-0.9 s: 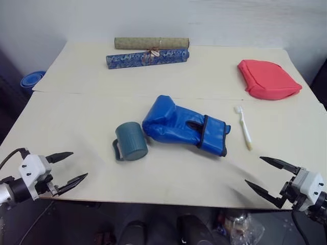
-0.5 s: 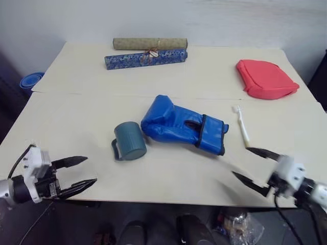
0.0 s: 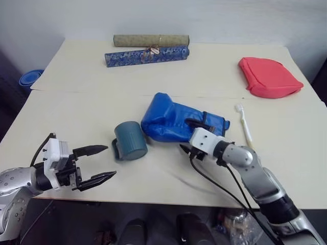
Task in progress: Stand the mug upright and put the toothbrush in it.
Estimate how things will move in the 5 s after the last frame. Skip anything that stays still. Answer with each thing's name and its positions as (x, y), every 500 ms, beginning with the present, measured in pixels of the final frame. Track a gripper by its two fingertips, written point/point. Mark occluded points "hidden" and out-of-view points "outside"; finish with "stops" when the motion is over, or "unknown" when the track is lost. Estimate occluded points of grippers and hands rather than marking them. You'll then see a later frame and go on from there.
blue boxing glove: (183, 126) (183, 114) (284, 59) (302, 109) (310, 124) stops
teal mug: (130, 141) (130, 141) (130, 141) (130, 141) (130, 141) (130, 141) (130, 141) (136, 140) (149, 126) (181, 134) (185, 145)
left gripper: (108, 147)/(117, 172) (108, 144)/(117, 169) (107, 135)/(119, 157) (109, 133)/(121, 155) (32, 153)/(53, 159) (56, 146)/(57, 150) (107, 139)/(105, 144) (126, 144)/(125, 149) (136, 122)/(136, 127) (174, 118)/(174, 123) (174, 124)/(177, 137)
right gripper: (185, 120)/(179, 144) (186, 115)/(185, 131) (293, 65)/(280, 77) (304, 104)/(292, 116) (272, 120)/(259, 141) (234, 131)/(225, 160) (228, 141)/(220, 171) (227, 137)/(217, 168) (229, 130)/(216, 160) (231, 122)/(215, 150) (236, 123)/(219, 151)

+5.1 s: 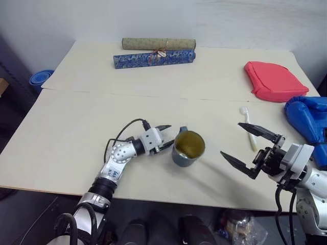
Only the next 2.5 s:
white toothbrush: (245, 127) (245, 127) (245, 127) (245, 127) (241, 125) (218, 54)
left gripper: (172, 126)/(175, 140) (134, 129)/(139, 152) (133, 137)/(137, 160) (131, 144)/(135, 168) (135, 147)/(138, 173) (136, 140)/(139, 165)
right gripper: (238, 124)/(220, 151) (286, 141)/(264, 160) (260, 134)/(253, 145) (236, 131)/(238, 134) (241, 128)/(243, 130) (213, 76)/(205, 80)

